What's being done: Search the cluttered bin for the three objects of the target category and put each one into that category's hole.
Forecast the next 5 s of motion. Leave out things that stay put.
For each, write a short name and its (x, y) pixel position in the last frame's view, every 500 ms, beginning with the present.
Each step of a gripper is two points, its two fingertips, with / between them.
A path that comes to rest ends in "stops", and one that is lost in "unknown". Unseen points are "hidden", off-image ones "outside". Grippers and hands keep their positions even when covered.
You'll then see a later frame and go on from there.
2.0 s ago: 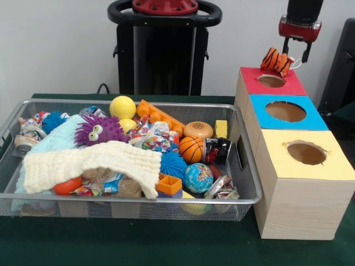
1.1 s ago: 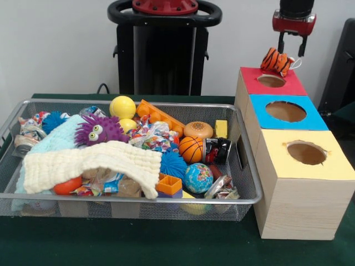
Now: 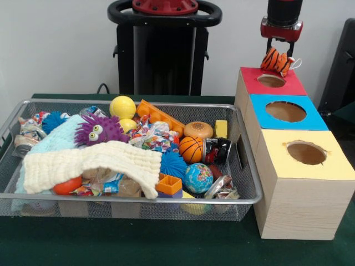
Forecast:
gripper: (282, 58)/(268, 56) (283, 57)/(269, 55) (283, 57)/(269, 55) (284, 60)/(270, 58) (282, 64)/(267, 61) (279, 65)/(264, 63) (279, 67)/(264, 64) (281, 71)/(267, 68) (280, 73)/(265, 70) (279, 71)/(264, 68) (287, 66)/(271, 63)

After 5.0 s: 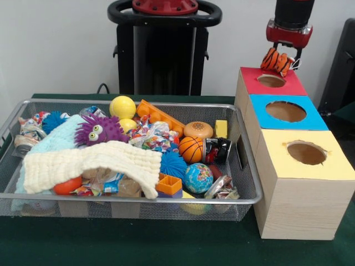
orange striped plush toy: (277, 62) (277, 62) (276, 62) (275, 62) (275, 62) (275, 62) (276, 62) (276, 62) (275, 63) (264, 67) (256, 70)
gripper: (287, 66)/(272, 63) (293, 70)/(278, 66) (290, 72)/(274, 69) (289, 71)/(273, 68) (290, 70)/(273, 67) (290, 69)/(274, 66) (291, 66)/(275, 63) (288, 62)/(271, 60) (281, 64)/(265, 61) (272, 67)/(256, 64) (259, 70)/(243, 67)

